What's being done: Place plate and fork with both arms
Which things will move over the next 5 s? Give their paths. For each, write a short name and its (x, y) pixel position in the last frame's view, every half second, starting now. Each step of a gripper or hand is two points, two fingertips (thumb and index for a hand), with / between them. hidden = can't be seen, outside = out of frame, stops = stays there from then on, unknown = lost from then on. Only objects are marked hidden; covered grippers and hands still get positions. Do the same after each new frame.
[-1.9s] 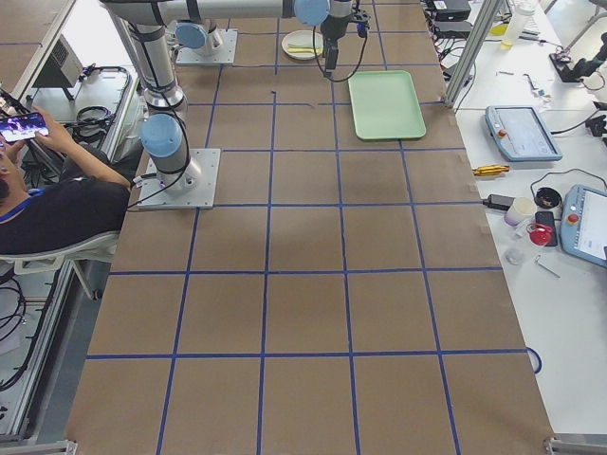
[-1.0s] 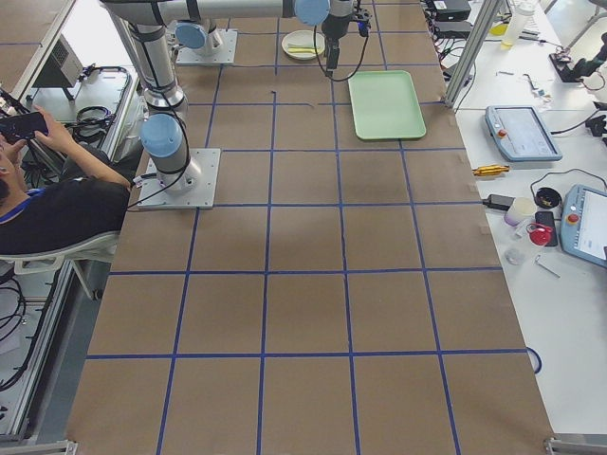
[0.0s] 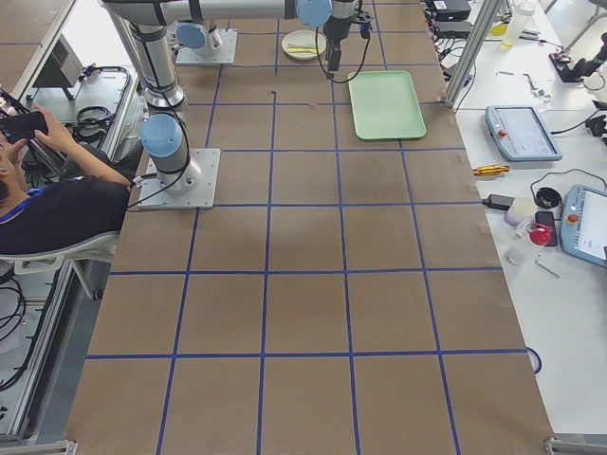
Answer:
hand on the right: (35, 131)/(35, 105) (16, 144)/(14, 131) (4, 153)/(1, 148) (5, 157)/(1, 152) (5, 158)/(1, 152) (5, 157)/(1, 151) (5, 156)/(1, 150) outside outside outside outside
robot's left gripper: outside outside outside outside/(324, 1) outside/(322, 2) outside/(320, 4) outside/(319, 5) outside/(319, 5) outside/(322, 3) outside/(321, 10) (315, 14)/(313, 20)
robot's right gripper: (329, 60)/(330, 78) (329, 62)/(330, 80) (328, 61)/(329, 79) (328, 61)/(329, 78) (329, 61)/(330, 79) (329, 63)/(331, 80) (329, 63)/(331, 80) (330, 63)/(332, 80) (330, 65)/(332, 83) (331, 68)/(332, 86) (329, 73)/(331, 91)

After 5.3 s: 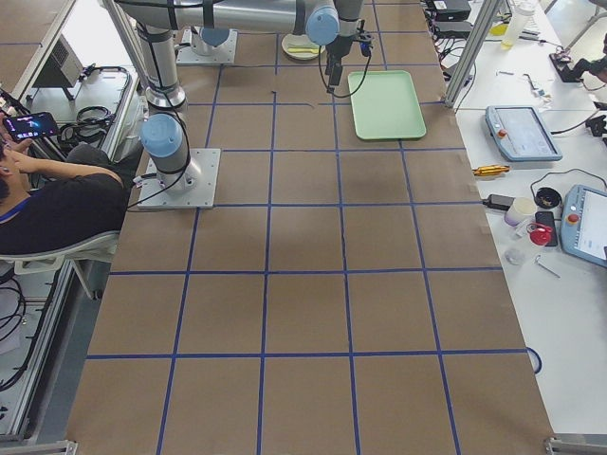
white round plate: (303, 45) (304, 44) (304, 44) hidden (377, 50) (379, 63) (382, 82) (385, 102) stops
yellow fork: (303, 50) (305, 49) (306, 48) hidden (376, 57) (378, 69) (381, 89) (385, 108) stops
pale green spoon: (301, 45) (302, 44) (303, 44) hidden (373, 51) (375, 64) (377, 83) (380, 102) stops
robot's left gripper: (310, 23)/(308, 28) (306, 28)/(305, 31) (311, 25)/(311, 26) (326, 12)/(326, 12) (357, 26)/(358, 26) (379, 58)/(379, 59) (380, 80)/(380, 80) (380, 87)/(380, 89) (376, 58)/(379, 66) (362, 32)/(364, 43) (358, 31)/(360, 41)
robot's right gripper: (328, 75)/(329, 92) (326, 77)/(328, 94) (326, 77)/(328, 94) (328, 77)/(330, 94) (328, 77)/(330, 95) (329, 77)/(331, 94) (330, 79)/(331, 96) (334, 79)/(336, 96) (367, 82)/(370, 99) (387, 90)/(388, 103) (388, 98)/(389, 108)

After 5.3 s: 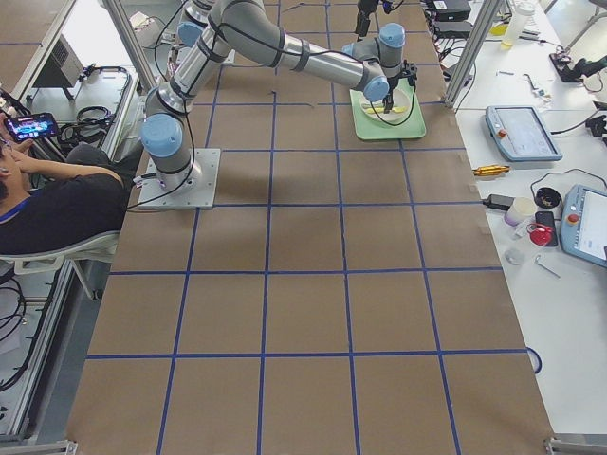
yellow fork: (386, 110) (386, 110) (386, 110) (388, 106) (391, 99) (391, 103) (389, 113) (386, 122) stops
robot's left gripper: (357, 32)/(359, 42) (356, 32)/(358, 42) (356, 31)/(358, 42) (356, 31)/(358, 41) (357, 29)/(358, 40) (356, 28)/(358, 39) (354, 29)/(355, 39) (354, 29)/(355, 39) (350, 19)/(352, 30) (346, 4)/(349, 15) outside/(345, 8)
robot's right gripper: (385, 102)/(386, 112) (383, 106)/(383, 115) (382, 108)/(382, 116) (382, 110)/(382, 112) (387, 99)/(387, 101) (385, 111)/(386, 113) (382, 121)/(383, 123) (383, 115)/(384, 127) (374, 99)/(377, 117) (349, 74)/(352, 92) (335, 60)/(337, 77)

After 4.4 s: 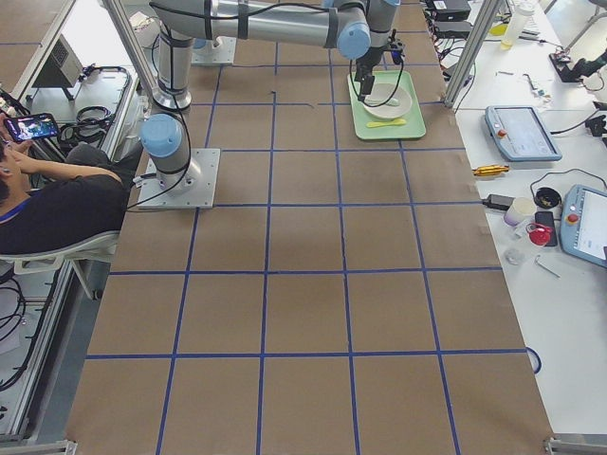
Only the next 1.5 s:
robot's left gripper: (347, 7)/(350, 18) outside/(346, 8) outside/(344, 10) outside/(339, 7)
robot's right gripper: (357, 81)/(360, 100) (336, 62)/(339, 80) (333, 57)/(335, 75) (333, 56)/(335, 74)

